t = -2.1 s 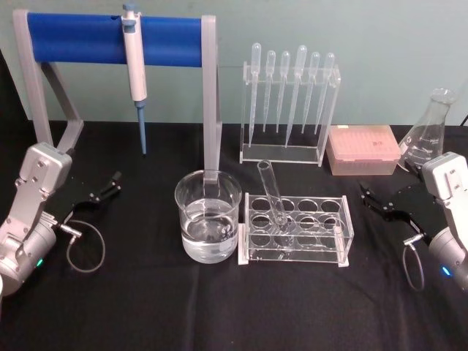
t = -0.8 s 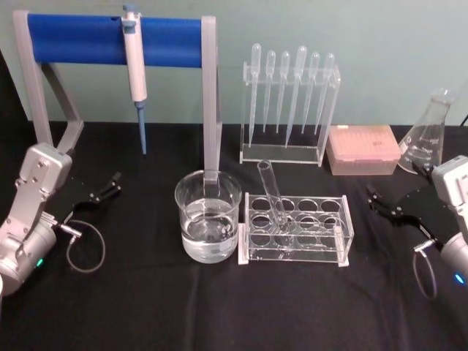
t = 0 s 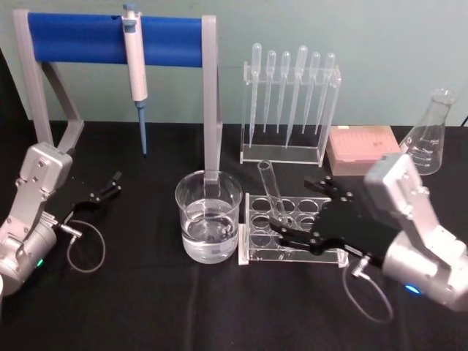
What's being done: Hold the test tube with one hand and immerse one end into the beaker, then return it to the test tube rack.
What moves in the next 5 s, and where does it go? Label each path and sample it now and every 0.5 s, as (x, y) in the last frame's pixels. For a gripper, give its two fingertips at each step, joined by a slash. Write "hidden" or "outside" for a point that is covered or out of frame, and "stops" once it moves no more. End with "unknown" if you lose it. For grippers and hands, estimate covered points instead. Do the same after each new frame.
glass test tube: (276, 208) (276, 208) (276, 208) (286, 183) (293, 165) (294, 160) stops
robot's right gripper: (275, 226)/(307, 185) (249, 207)/(279, 171) (253, 200)/(270, 180) (266, 183)/(274, 175) (282, 139)/(292, 132) stops

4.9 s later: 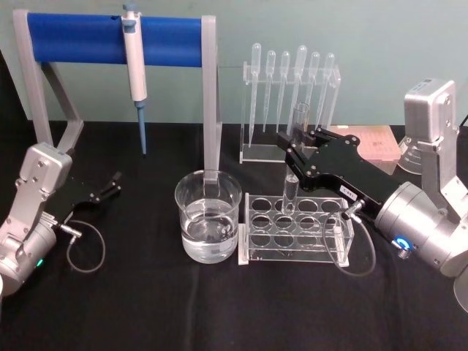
glass test tube: (295, 159) (295, 159) (295, 159) (258, 149) (213, 162) (212, 192) (213, 195) stops
robot's right gripper: (282, 142)/(292, 135) (282, 142)/(292, 135) (282, 142)/(292, 135) (246, 119)/(256, 112) (195, 144)/(205, 137) (199, 185)/(207, 177) stops

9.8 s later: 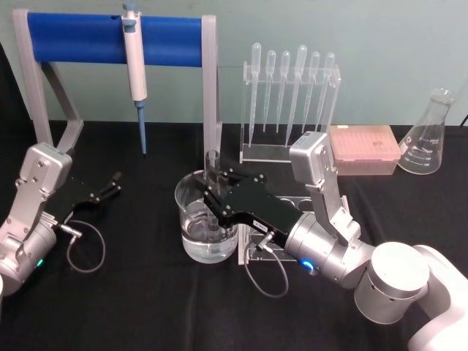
glass test tube: (213, 197) (213, 197) (213, 197) (213, 197) (213, 197) (213, 197) (213, 197) (213, 197) (213, 197) (210, 188) (225, 137)
robot's right gripper: (200, 184)/(208, 177) (200, 184)/(208, 177) (200, 184)/(208, 177) (200, 184)/(208, 177) (200, 184)/(208, 177) (200, 184)/(208, 177) (200, 184)/(208, 177) (200, 184)/(208, 177) (200, 184)/(208, 177) (200, 184)/(208, 176) (195, 117)/(205, 108)

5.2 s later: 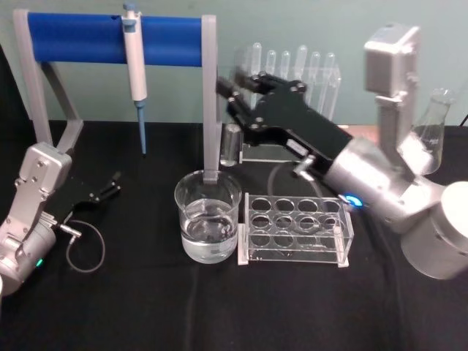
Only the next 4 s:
glass test tube: (236, 108) (284, 142) (289, 168) (286, 184) (283, 199) (278, 203) stops
robot's right gripper: (222, 88)/(232, 80) (277, 131)/(288, 123) (276, 154)/(285, 147) (274, 167)/(283, 160) (268, 186)/(277, 178) (256, 201)/(272, 184) (293, 221)/(329, 188) (386, 192)/(437, 173) (369, 207)/(417, 190)

